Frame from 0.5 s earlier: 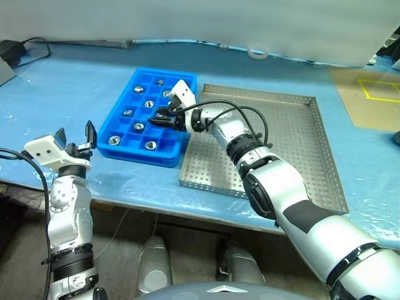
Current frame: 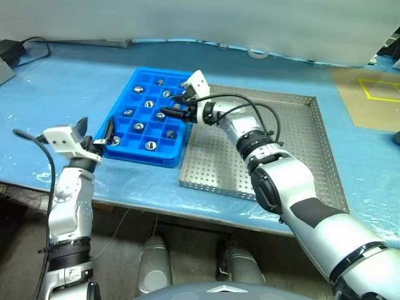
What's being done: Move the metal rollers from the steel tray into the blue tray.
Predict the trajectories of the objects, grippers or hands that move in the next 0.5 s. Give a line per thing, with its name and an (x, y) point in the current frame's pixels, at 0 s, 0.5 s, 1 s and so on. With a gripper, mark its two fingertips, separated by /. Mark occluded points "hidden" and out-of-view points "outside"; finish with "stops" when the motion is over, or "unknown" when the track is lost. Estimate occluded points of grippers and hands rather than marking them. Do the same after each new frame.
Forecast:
left gripper: (86, 117)/(112, 116) (156, 91)/(178, 104)
right gripper: (160, 109)/(170, 97) (214, 88)/(232, 81)

